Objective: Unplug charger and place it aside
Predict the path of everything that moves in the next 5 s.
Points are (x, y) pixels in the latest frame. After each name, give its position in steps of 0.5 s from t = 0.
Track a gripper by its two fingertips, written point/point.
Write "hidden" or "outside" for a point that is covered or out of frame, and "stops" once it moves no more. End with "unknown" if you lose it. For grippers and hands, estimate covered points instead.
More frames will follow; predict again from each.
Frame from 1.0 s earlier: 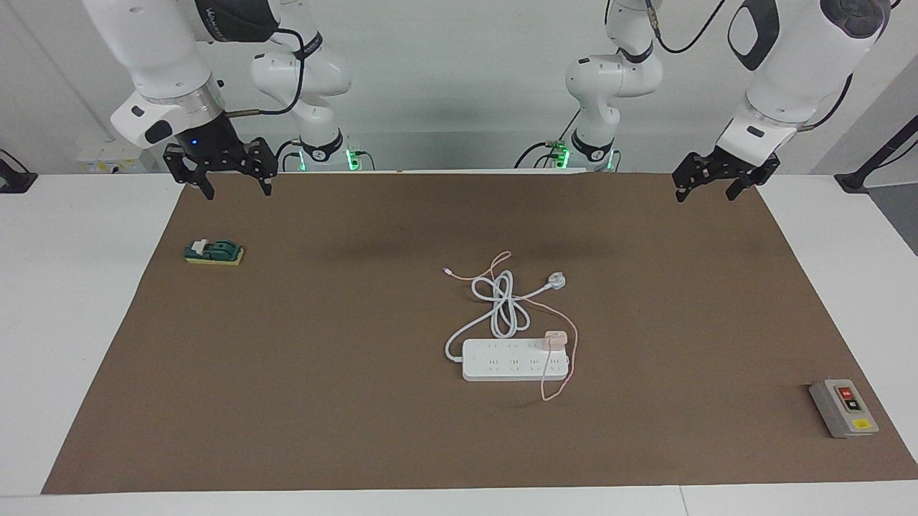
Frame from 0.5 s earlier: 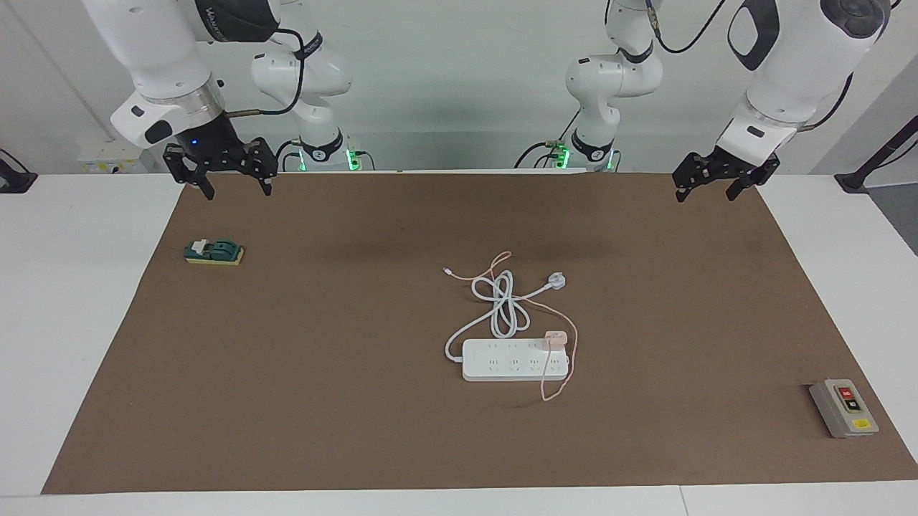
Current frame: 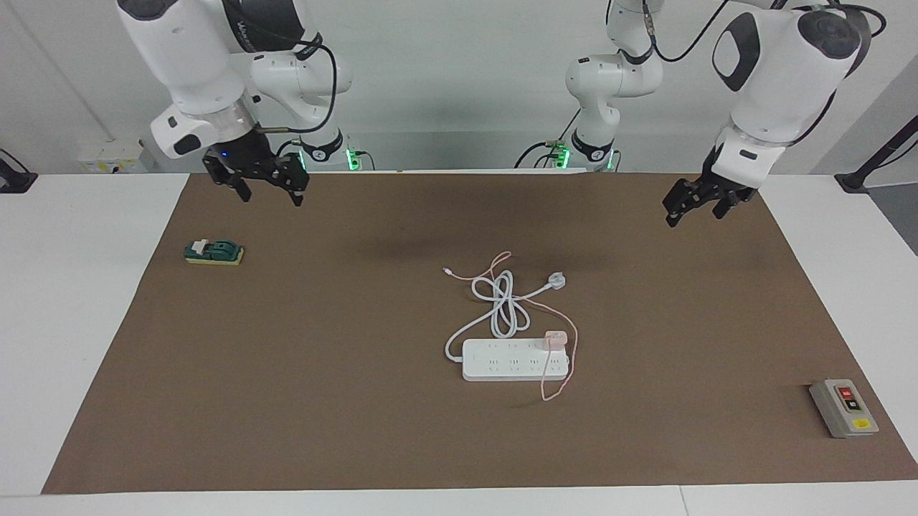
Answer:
pink charger: (555, 338) (555, 338) (555, 338) (555, 338) (555, 338) (555, 338) (555, 338) (556, 338) (584, 325) (696, 287) (727, 289)
robot's left gripper: (676, 220)/(720, 213) (628, 284)/(646, 253) (601, 340)/(598, 300) (578, 362)/(575, 322) (564, 366)/(561, 328) (565, 361)/(562, 327) (557, 350)/(557, 338) (558, 349)/(557, 338) (595, 332)/(595, 319) (706, 294)/(708, 282) (733, 297)/(739, 286)
robot's right gripper: (247, 197)/(295, 201) (366, 242)/(392, 266) (441, 283)/(452, 319) (476, 314)/(483, 354) (483, 331)/(491, 369) (481, 338)/(491, 374) (486, 341)/(497, 376) (487, 341)/(497, 376) (487, 341)/(497, 376) (486, 340)/(496, 377) (456, 330)/(466, 369)

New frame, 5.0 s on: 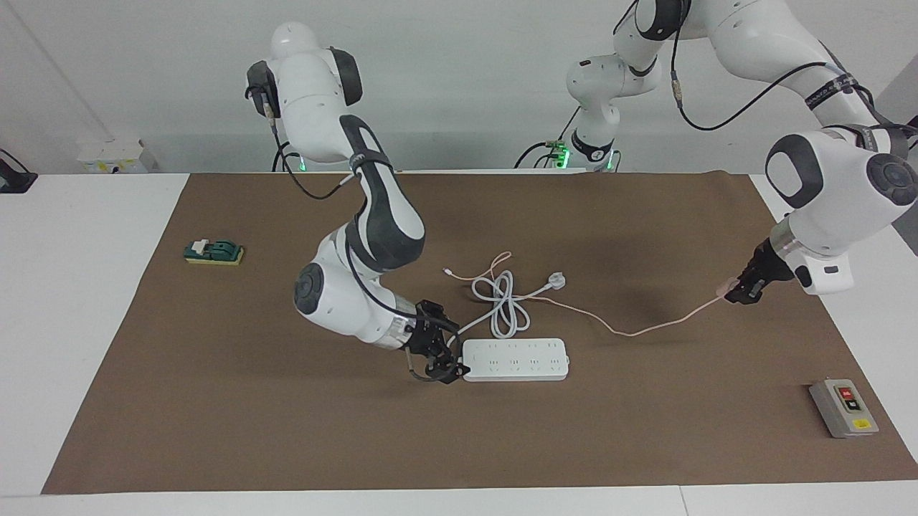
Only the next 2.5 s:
pink charger: (729, 290) (689, 312) stops
robot's left gripper: (732, 297)/(738, 285) (729, 278)/(758, 255) (707, 229)/(749, 217) (690, 214)/(736, 209) (685, 209)/(732, 205) (679, 209)/(725, 207)
robot's right gripper: (453, 327)/(463, 366) (349, 252)/(388, 269) (239, 218)/(295, 211) (217, 179)/(272, 174) stops

